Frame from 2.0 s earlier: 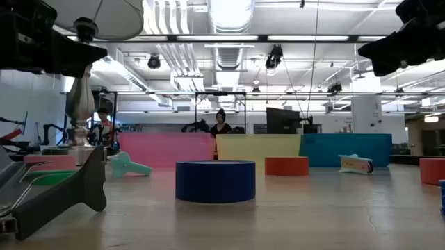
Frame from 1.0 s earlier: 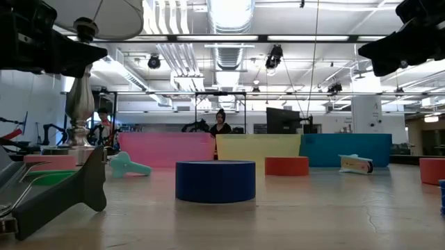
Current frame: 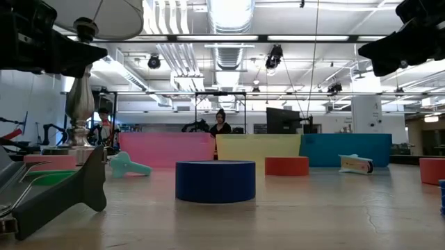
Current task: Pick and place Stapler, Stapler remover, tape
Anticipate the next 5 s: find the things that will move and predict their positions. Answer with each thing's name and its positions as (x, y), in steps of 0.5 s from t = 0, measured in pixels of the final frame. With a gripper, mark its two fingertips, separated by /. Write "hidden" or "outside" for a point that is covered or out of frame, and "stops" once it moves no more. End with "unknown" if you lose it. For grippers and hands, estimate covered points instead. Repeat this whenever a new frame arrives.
robot's left gripper: (104, 60)/(103, 60) (104, 60)/(103, 60) (104, 60)/(103, 60) (104, 60)/(103, 60) (104, 60)/(103, 60) (104, 60)/(103, 60) (104, 60)/(103, 60) (104, 60)/(103, 60) (104, 59)/(104, 59) (105, 50)/(105, 49) (110, 36)/(106, 27)
robot's right gripper: (361, 53)/(360, 54) (361, 53)/(360, 54) (361, 53)/(360, 54) (361, 53)/(360, 54) (361, 53)/(360, 54) (361, 53)/(360, 54) (361, 53)/(360, 54) (361, 53)/(360, 54) (360, 42)/(358, 43) (357, 23)/(355, 25) (329, 23)/(325, 29)

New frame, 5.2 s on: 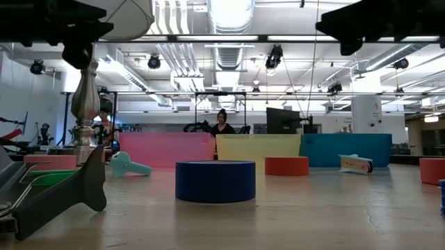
green tape roll: (51, 179) (51, 179) (51, 179) (51, 179) (51, 179) (51, 179) (51, 179) (51, 179) (51, 179) (62, 175) (133, 148)
silver table lamp with white shade: (88, 81) (97, 81) stops
robot's left gripper: (115, 32)/(109, 21) (134, 28)/(128, 17) (148, 48)/(145, 39) (163, 26)/(158, 10) (230, 6)/outside (208, 73)/(209, 65) (115, 128)/(111, 123) (88, 149)/(88, 146) (77, 175)/(76, 174) (63, 193)/(57, 193) (164, 140)/(165, 140)
robot's right gripper: (319, 21)/(314, 28) (308, 39)/(302, 47) (306, 59)/(302, 67) (305, 61)/(301, 69) (305, 62)/(301, 70) (305, 62)/(301, 70) (305, 66)/(301, 74) (304, 77)/(300, 84) stops

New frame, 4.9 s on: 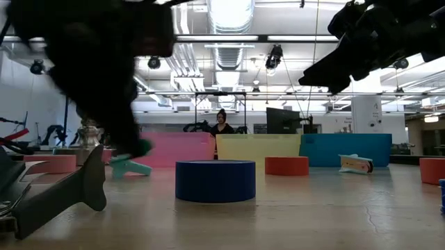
robot's left gripper: (148, 149)/(148, 149) (213, 99)/(220, 100) (204, 113)/(210, 113) (193, 121)/(201, 122) (187, 131)/(196, 132) (192, 119)/(200, 120) (197, 67)/(204, 65) outside (204, 38)/(208, 33) (202, 62)/(207, 58) (205, 65)/(210, 62)
robot's right gripper: (303, 76)/(299, 83) (302, 73)/(298, 81) (302, 75)/(298, 81) (303, 75)/(298, 81) (303, 74)/(298, 81) (303, 74)/(298, 81) (303, 75)/(298, 81) (304, 73)/(298, 80) (338, 42)/(322, 55) (363, 87)/(356, 98) (368, 93)/(362, 106)

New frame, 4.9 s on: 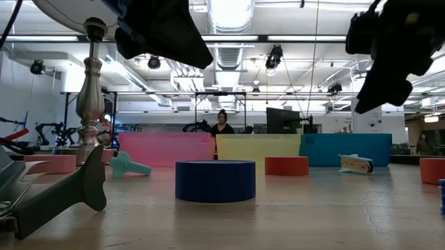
small blue tape roll: (442, 194) (442, 194) (442, 194) hidden hidden hidden (270, 110) (230, 115) (177, 121) hidden hidden
robot's left gripper: (204, 64)/(208, 60) (208, 69)/(212, 66) (206, 72)/(210, 69) (192, 88)/(195, 85) (179, 99)/(181, 96) (181, 98)/(183, 96) (174, 56)/(173, 51) (148, 43)/(144, 38) (127, 67)/(125, 63) (124, 82)/(123, 77) (125, 81)/(124, 77)
robot's right gripper: (363, 101)/(361, 112) (425, 98)/(399, 119) outside/(444, 172) outside outside outside (352, 156)/(343, 154) (196, 73)/(199, 73) (173, 126)/(176, 126) (169, 139)/(173, 138) (163, 126)/(170, 124)

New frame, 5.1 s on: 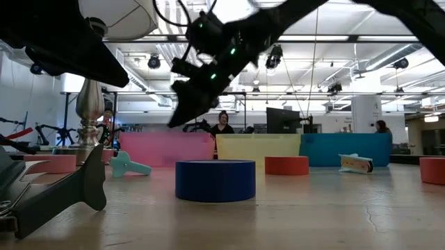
yellow tape roll: hidden hidden hidden hidden hidden hidden hidden hidden (209, 61) (189, 104) hidden
robot's left gripper: (125, 81)/(124, 77) (125, 81)/(124, 77) (125, 81)/(124, 77) (125, 81)/(124, 77) (126, 80)/(125, 76) (129, 81)/(128, 77) (129, 81)/(129, 77) (136, 83)/(135, 80) (137, 83)/(136, 81) (140, 84)/(139, 82) (137, 86)/(136, 85)
robot's right gripper: (172, 124)/(179, 123) (237, 87)/(238, 94) (407, 112)/(378, 121) outside outside outside outside (333, 54)/(330, 61) (205, 66)/(209, 68) (183, 108)/(187, 110) (174, 139)/(180, 139)

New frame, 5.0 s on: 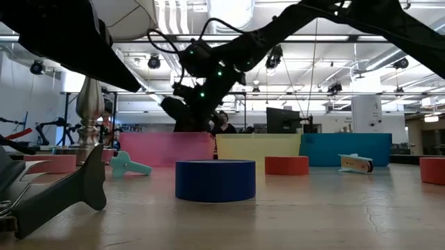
mint green staple remover: (129, 165) (129, 165) (129, 165) (129, 165) (127, 163) (124, 160) (152, 144) (202, 115) (236, 108) (252, 135) (258, 155)
robot's left gripper: (137, 86)/(136, 85) (137, 86)/(136, 84) (135, 87)/(135, 84) (139, 116)/(139, 117) (130, 151)/(131, 154) (120, 167)/(120, 171) (150, 143)/(153, 144) (214, 97)/(216, 96) (250, 92)/(252, 91) (250, 109)/(254, 109) (265, 96)/(270, 95)
robot's right gripper: (174, 139)/(180, 139) (186, 133)/(195, 133) (228, 93)/(233, 95) (308, 91)/(304, 99) (340, 110)/(334, 120) (339, 110)/(334, 119) (339, 111)/(334, 119) (339, 111)/(334, 119) (337, 107)/(331, 115) (336, 106)/(331, 113) (322, 103)/(318, 108)

